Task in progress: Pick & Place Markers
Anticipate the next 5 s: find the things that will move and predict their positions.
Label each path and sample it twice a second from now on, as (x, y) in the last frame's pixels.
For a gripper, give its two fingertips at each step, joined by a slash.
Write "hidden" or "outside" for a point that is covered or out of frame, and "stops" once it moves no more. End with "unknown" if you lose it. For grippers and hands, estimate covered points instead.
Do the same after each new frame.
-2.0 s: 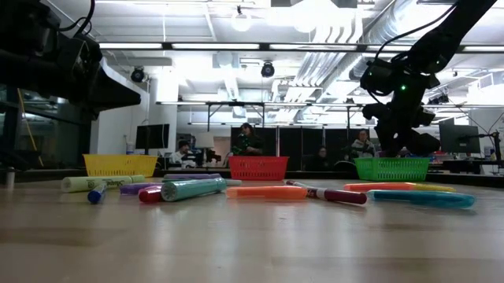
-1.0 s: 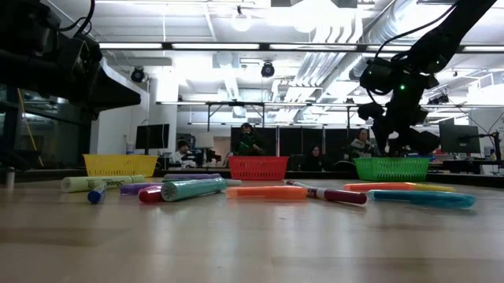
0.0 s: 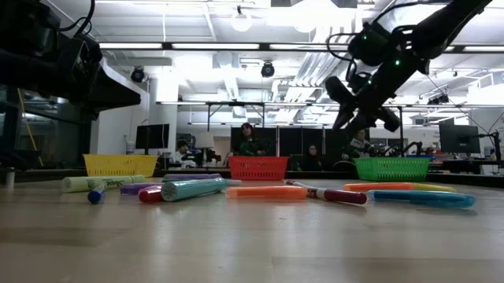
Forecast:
yellow highlighter: (425, 188) (425, 188) (425, 188) (425, 188) (425, 188) (425, 188) (425, 188) (427, 188) (422, 187) (413, 185) (384, 159)
robot's right gripper: (331, 131)/(338, 134) (331, 138)/(336, 143) (387, 163)/(394, 167) (406, 152)/(414, 152) (411, 176)/(426, 174) (430, 189)/(445, 187) (433, 204)/(444, 203) (435, 204)/(440, 203) (431, 208)/(432, 207) (428, 205)/(428, 204) (403, 173)/(403, 173)

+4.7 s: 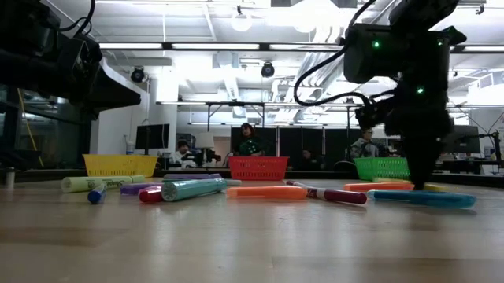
yellow highlighter: (409, 185) (366, 141) (320, 115) (269, 114) (259, 129) (257, 142) (257, 149) (256, 151) (256, 151) hidden hidden
robot's right gripper: (414, 191)/(414, 191) (381, 152)/(382, 152) (317, 111)/(317, 111) (272, 118)/(272, 117) (261, 132)/(262, 132) (265, 144)/(265, 144) (263, 150)/(263, 150) (261, 153)/(261, 152) (261, 153)/(261, 152) (262, 160)/(262, 159) (263, 165)/(263, 164)

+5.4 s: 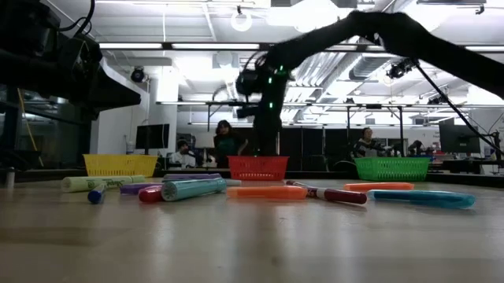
robot's right gripper: (262, 155)/(263, 154) (263, 119)/(266, 119) (284, 109)/(289, 111) (287, 88)/(291, 92) (282, 68)/(288, 76) (288, 44)/(293, 55) (339, 76)/(341, 87) (416, 159)/(415, 162) (431, 168)/(433, 171) (409, 189)/(417, 188) (407, 209)/(417, 208)

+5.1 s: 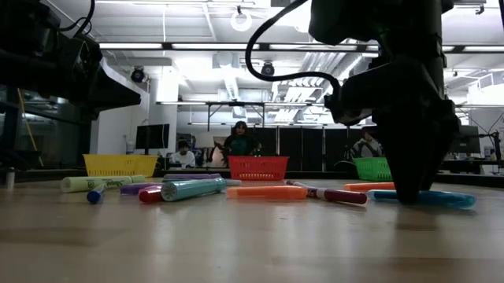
blue highlighter: (421, 198) (421, 197) (421, 196) (419, 195) (417, 195) (396, 154) (409, 126) (395, 122) (334, 121) (276, 121) (268, 127)
robot's right gripper: (410, 218)/(419, 216) (414, 222)/(420, 219) (408, 220)/(410, 219) (407, 220)/(408, 219) (398, 200)/(399, 200) (384, 158)/(384, 158) (396, 121)/(396, 122) (396, 126)/(396, 126) (318, 120)/(318, 121) (261, 117)/(262, 118) (245, 117)/(245, 117)

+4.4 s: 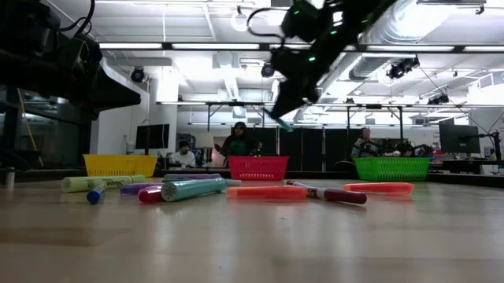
blue highlighter: (277, 119) (269, 125) (261, 131) (256, 139) (258, 152) (258, 163) (258, 171) (258, 172) stops
robot's right gripper: (271, 117)/(271, 117) (244, 116)/(244, 117) (257, 126)/(257, 126) (255, 141)/(255, 140) (257, 153)/(257, 152) (257, 160)/(257, 160) (257, 165)/(256, 164) (258, 165)/(258, 165) (259, 162)/(259, 161) (253, 141)/(254, 141) (254, 129)/(258, 130)

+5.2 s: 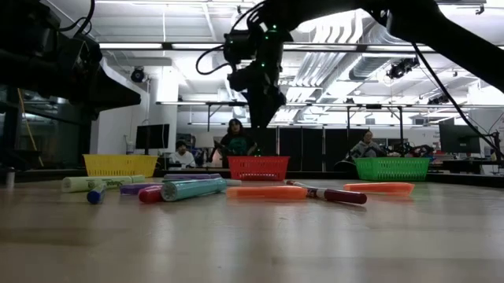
orange highlighter: (379, 188) (379, 188) (379, 188) (379, 188) (379, 188) (379, 188) (379, 188) (379, 188) (378, 188) (377, 188) (370, 180)
robot's right gripper: (256, 127)/(262, 129) (274, 122)/(282, 124) (270, 111)/(276, 117) (329, 143)/(338, 145) (373, 177)/(383, 178) (372, 198)/(381, 196) (375, 212)/(383, 207) (375, 213)/(381, 209) (375, 214)/(379, 211) (375, 212)/(376, 212) (367, 193)/(367, 193)

